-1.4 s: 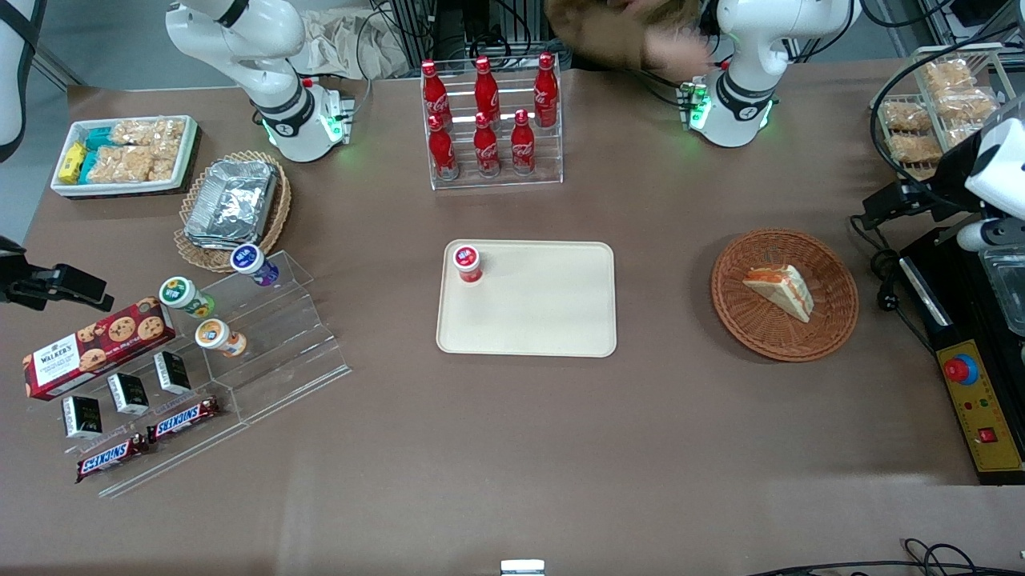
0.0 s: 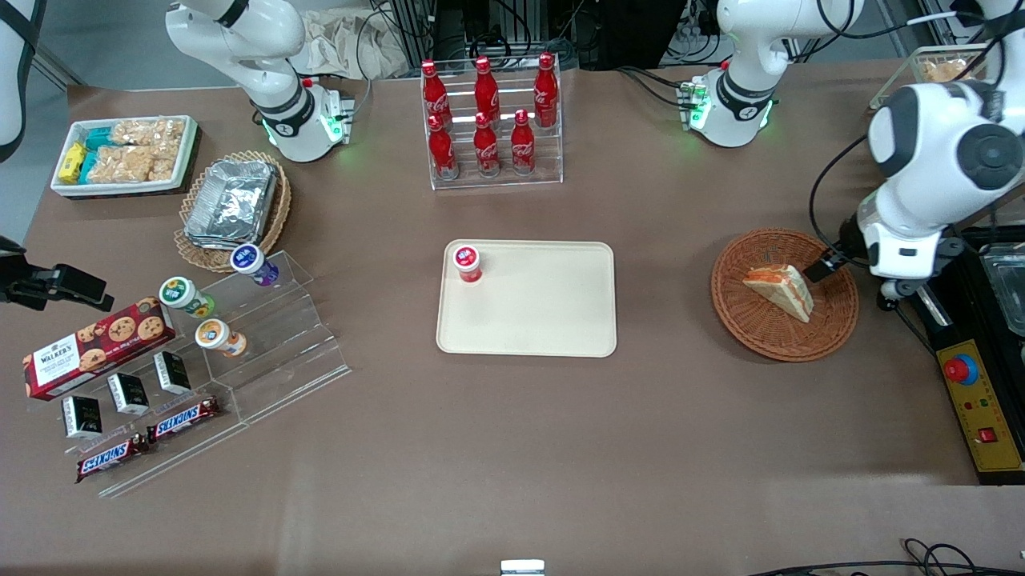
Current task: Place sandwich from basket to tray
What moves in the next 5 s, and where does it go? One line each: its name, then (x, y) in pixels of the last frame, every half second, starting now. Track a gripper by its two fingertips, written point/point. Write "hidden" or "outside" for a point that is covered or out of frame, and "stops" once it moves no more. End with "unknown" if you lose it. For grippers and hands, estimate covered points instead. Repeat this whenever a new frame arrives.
wrapped triangular sandwich: (782, 291) (783, 292) (785, 292) (789, 292) (840, 264) (882, 234) (716, 242) (639, 281) (605, 294) (590, 295) (583, 296)
right gripper: (810, 264)/(812, 278) (806, 268)/(803, 282) (801, 272)/(795, 286) (798, 274)/(789, 288) (844, 241)/(841, 259) (872, 194)/(879, 214) (697, 202)/(727, 213) (628, 264)/(650, 266) (596, 286)/(616, 286) (580, 291)/(601, 291) (592, 283)/(612, 286)

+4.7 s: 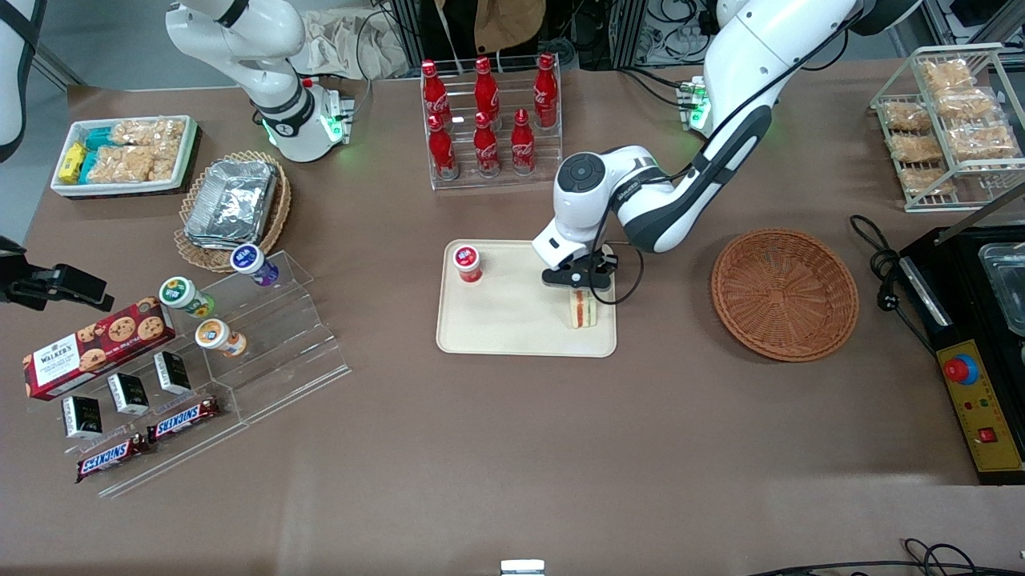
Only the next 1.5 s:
right gripper: (572, 293)/(594, 293) (610, 273)/(629, 279) (649, 254)/(664, 266) (674, 242)/(687, 258)

